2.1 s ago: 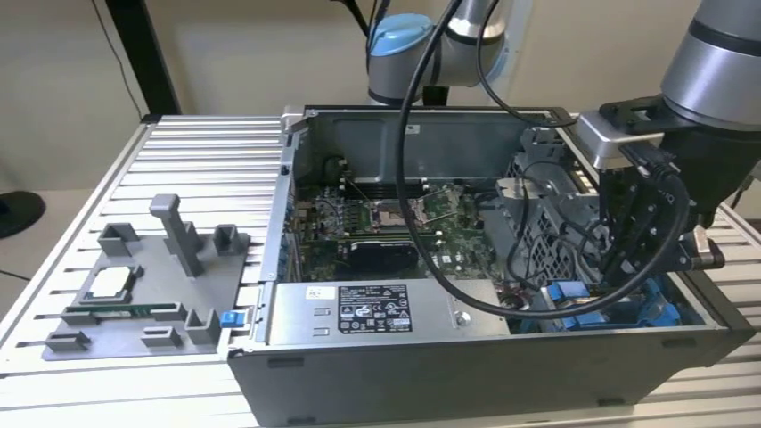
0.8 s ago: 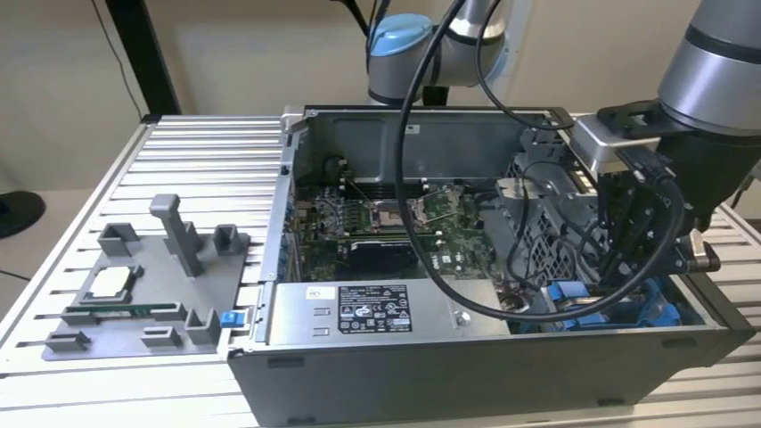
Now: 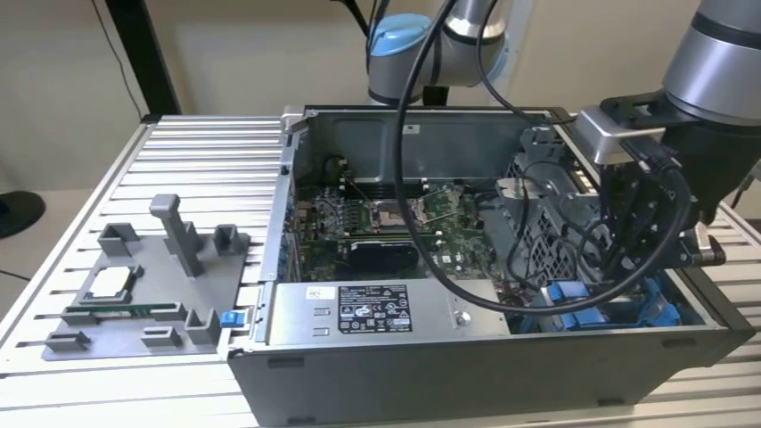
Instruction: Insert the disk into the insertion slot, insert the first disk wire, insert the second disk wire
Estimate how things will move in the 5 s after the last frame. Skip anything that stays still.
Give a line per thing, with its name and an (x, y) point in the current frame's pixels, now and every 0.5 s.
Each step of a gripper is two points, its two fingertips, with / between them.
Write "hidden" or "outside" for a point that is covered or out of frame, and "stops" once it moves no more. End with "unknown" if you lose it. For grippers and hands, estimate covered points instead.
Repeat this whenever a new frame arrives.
blue disk wire: (630, 283) (630, 278) (629, 274) (629, 270) stops
gripper: (611, 271)/(611, 271) (597, 227)/(645, 295) (599, 220)/(644, 288) (597, 209)/(639, 277) (595, 202)/(634, 271) (594, 202)/(631, 271) (596, 218)/(617, 258) (600, 240)/(600, 240) (598, 219)/(613, 248) (595, 190)/(633, 261) (602, 185)/(641, 257)

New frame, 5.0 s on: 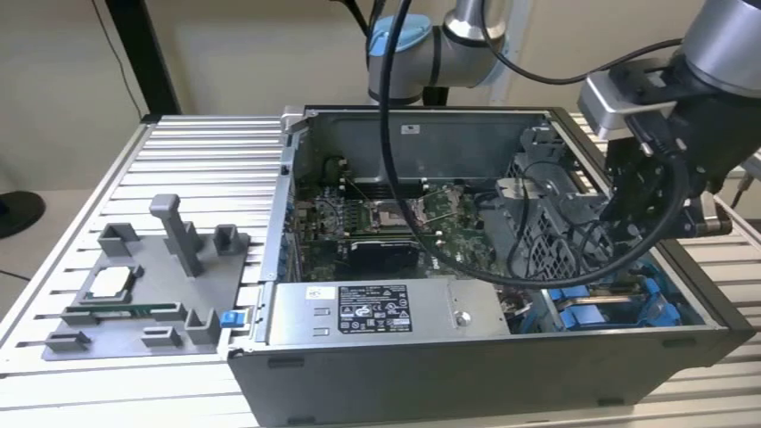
gripper: (602, 185)/(641, 257) (612, 179)/(655, 254) (615, 190)/(660, 266) (611, 197)/(655, 273) (609, 202)/(651, 278) (610, 201)/(653, 277) (611, 201)/(653, 277) (609, 201)/(652, 277) (622, 243)/(622, 243) (624, 251)/(624, 251) (619, 258)/(619, 258)

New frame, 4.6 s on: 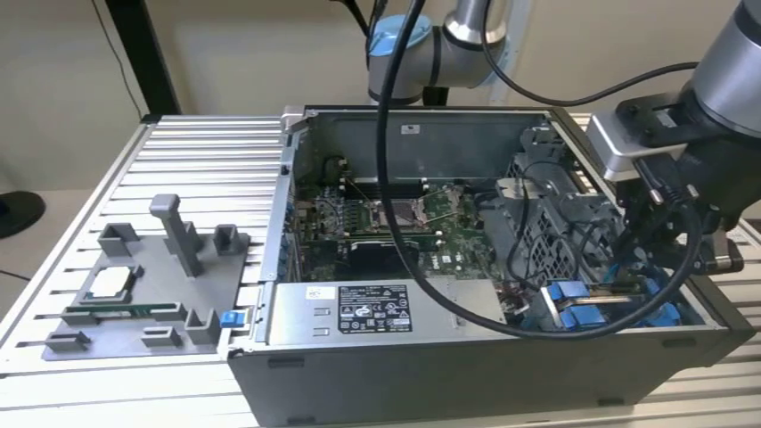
blue disk wire: (628, 270) (627, 273) (626, 276) (625, 279) (625, 281) (624, 283) stops
gripper: (623, 253)/(623, 253) (618, 260)/(618, 260) (613, 266)/(613, 266) (610, 270)/(610, 270) (611, 273)/(611, 273) (607, 275)/(607, 275) (610, 274)/(610, 274) (614, 276)/(614, 276) stops

